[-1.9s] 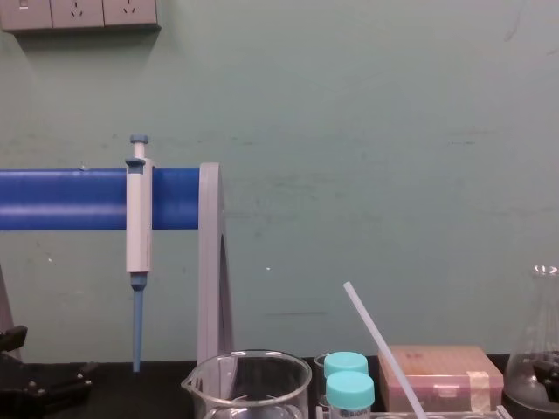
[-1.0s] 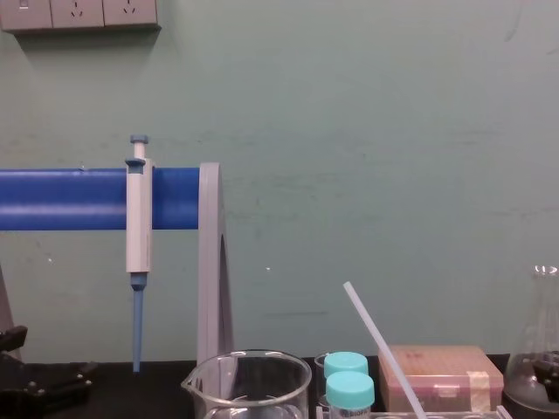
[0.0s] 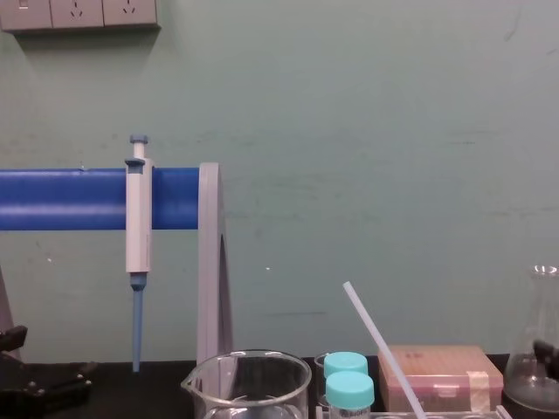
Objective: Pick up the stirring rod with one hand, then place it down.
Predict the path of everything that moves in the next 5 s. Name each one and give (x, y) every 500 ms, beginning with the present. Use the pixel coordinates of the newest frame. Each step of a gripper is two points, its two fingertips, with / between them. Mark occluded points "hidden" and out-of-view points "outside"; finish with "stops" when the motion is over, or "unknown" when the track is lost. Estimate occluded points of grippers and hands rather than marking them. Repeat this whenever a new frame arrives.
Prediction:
white translucent stirring rod: (406, 386) (406, 386) (406, 386) (406, 386) (406, 386) (406, 386) (405, 385) (414, 348) (442, 246) (470, 170) (483, 151)
right black gripper: (536, 348)/(557, 344) (429, 264)/(477, 255) (342, 292)/(389, 279) (319, 323)/(365, 305) (323, 325)/(358, 311) (330, 321)/(351, 313) (341, 318)/(347, 315) (359, 273)/(367, 269) (405, 167)/(412, 163) (444, 86)/(452, 83) (459, 64)/(468, 62)

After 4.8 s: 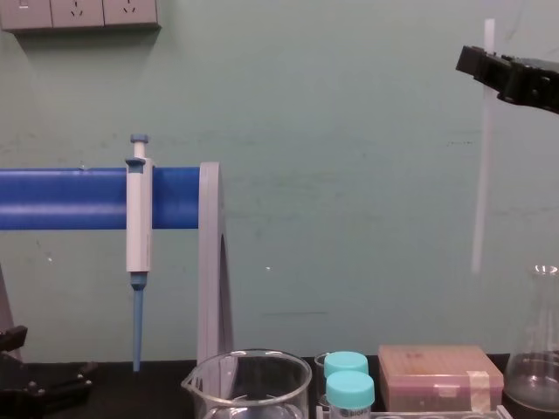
white translucent stirring rod: (485, 147) (481, 157) (478, 167) (474, 172) (474, 174) (475, 176) (474, 176) (465, 208) (456, 240) (446, 272) (433, 303)
right black gripper: (460, 59)/(470, 58) (456, 71)/(465, 69) (452, 81)/(460, 79) (447, 86)/(456, 84) (447, 89)/(455, 87) (447, 92)/(456, 90) (446, 92)/(455, 90) (434, 122)/(442, 120) (421, 151)/(429, 150) (408, 182)/(416, 180) (394, 215)/(402, 213)

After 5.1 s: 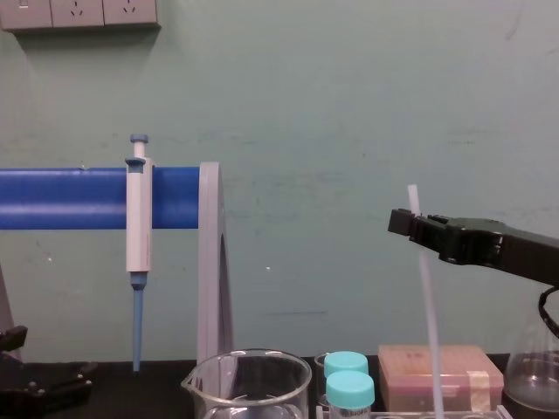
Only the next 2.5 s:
white translucent stirring rod: (431, 309) (426, 335) (421, 361) (422, 366) (413, 382) (411, 386)
right black gripper: (391, 222)/(399, 219) (387, 249)/(396, 246) (383, 276)/(392, 272) (382, 282)/(391, 278) (371, 283)/(395, 275) (381, 265)/(426, 254)

